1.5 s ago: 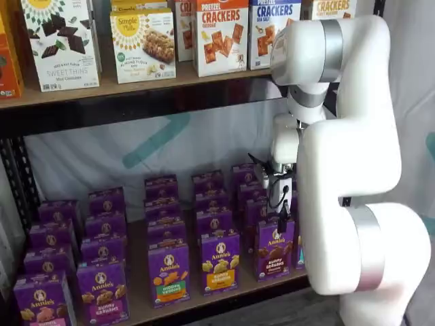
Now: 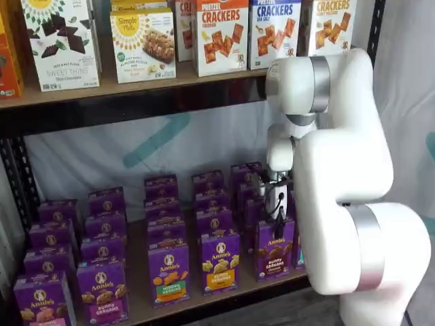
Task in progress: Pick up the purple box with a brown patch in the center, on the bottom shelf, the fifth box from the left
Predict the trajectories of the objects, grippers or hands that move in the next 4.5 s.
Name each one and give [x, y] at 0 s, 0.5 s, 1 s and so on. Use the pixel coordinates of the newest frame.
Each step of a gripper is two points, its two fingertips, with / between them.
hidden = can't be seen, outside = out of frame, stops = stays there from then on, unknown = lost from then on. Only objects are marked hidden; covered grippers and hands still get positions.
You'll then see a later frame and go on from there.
robot gripper: [278, 238]/[273, 224] [279, 245]/[273, 230] [278, 246]/[273, 233] [277, 245]/[274, 235] [276, 244]/[274, 238] stops

